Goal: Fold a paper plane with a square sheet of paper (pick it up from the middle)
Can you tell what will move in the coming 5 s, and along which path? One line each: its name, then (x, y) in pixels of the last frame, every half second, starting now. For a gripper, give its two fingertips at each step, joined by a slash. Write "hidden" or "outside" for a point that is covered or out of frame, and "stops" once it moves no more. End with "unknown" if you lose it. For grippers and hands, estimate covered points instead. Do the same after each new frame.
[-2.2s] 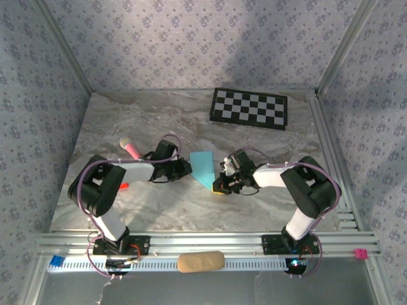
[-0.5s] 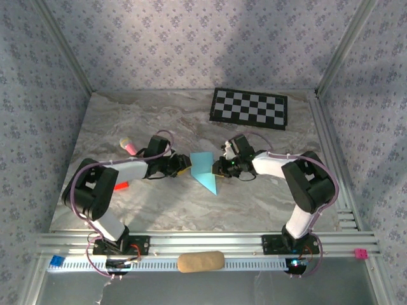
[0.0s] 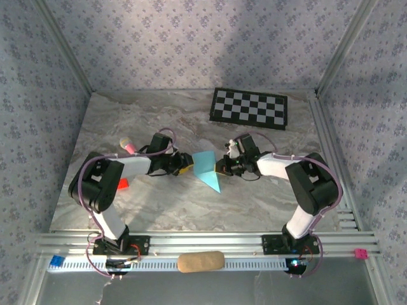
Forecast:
robot's left gripper: (188, 168)/(194, 164) (189, 168)/(195, 163) (191, 166)/(197, 162) (195, 164)/(197, 162) (199, 162)/(199, 161) (203, 165)/(203, 164) (201, 164)/(201, 164) (201, 165)/(202, 164) (201, 165)/(202, 164) (201, 165)/(202, 165) (198, 165)/(203, 160)
robot's right gripper: (215, 170)/(215, 170) (214, 169)/(214, 169) (213, 166)/(214, 166) (214, 167)/(214, 167) (219, 170)/(223, 172) (229, 170)/(237, 168) (218, 187)/(225, 180) (216, 184)/(222, 178) (217, 183)/(221, 179) (218, 182)/(219, 181) (218, 182)/(219, 182)

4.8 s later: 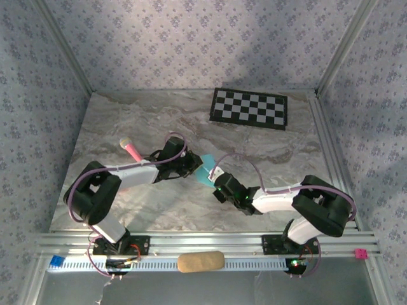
turquoise folded paper: (207, 171) (206, 171) (206, 171) (205, 172) (204, 172) (204, 172) (202, 171) (200, 171) (198, 171) stops
robot's left gripper: (200, 165)/(202, 163) (194, 166)/(202, 159) (194, 164)/(202, 156) (196, 164)/(201, 160) (198, 163)/(199, 162) (199, 163)/(199, 162) (194, 165)/(200, 160) (190, 160)/(194, 156) (193, 167)/(194, 166) stops
robot's right gripper: (218, 182)/(218, 182) (217, 181)/(217, 181) (216, 181)/(216, 181) (215, 181)/(215, 181) (216, 182)/(218, 181) (217, 182)/(218, 182) (217, 183)/(217, 183) (212, 181)/(212, 181) (209, 181)/(210, 181) (206, 182)/(206, 182) (206, 182)/(206, 182)

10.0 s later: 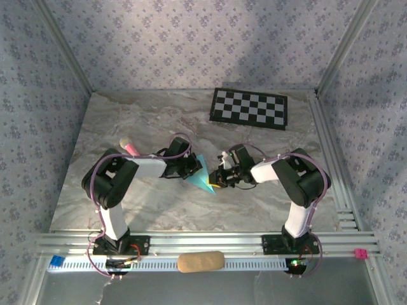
robot's right gripper: (207, 183)/(208, 183) (208, 185)/(209, 186) (209, 188)/(210, 188) (211, 191)/(212, 191) (211, 192)/(212, 192) (213, 194)/(213, 194) (214, 195)/(215, 195) (215, 196)/(216, 196) (215, 197)/(217, 197) (215, 191)/(216, 191) (207, 189)/(207, 189)

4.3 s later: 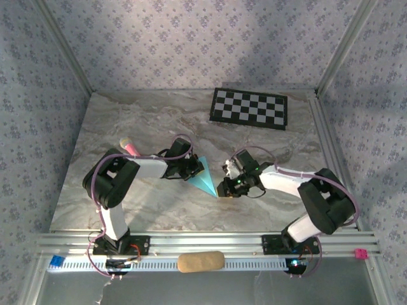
robot's right gripper: (218, 195)/(221, 196) (207, 186)/(207, 186) (208, 191)/(208, 191) (214, 199)/(214, 199) (216, 191)/(216, 191) (211, 185)/(211, 185) (211, 185)/(211, 185) (211, 183)/(211, 183) (208, 181)/(208, 181) (210, 187)/(210, 187) (210, 186)/(211, 186)

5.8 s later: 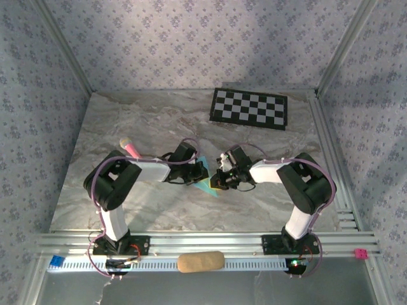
robot's left gripper: (206, 177)/(208, 176) (202, 172)/(203, 172) (195, 164)/(196, 163) (189, 158)/(190, 157) (195, 155)/(197, 154) (196, 167)/(197, 167) stops
robot's right gripper: (211, 187)/(211, 187) (211, 186)/(211, 186) (211, 186)/(211, 186) (211, 186)/(211, 186) (212, 187)/(212, 187) (212, 186)/(212, 186) (202, 175)/(202, 175) (202, 179)/(202, 179) (210, 188)/(210, 188) (220, 196)/(220, 196) (209, 177)/(209, 177)

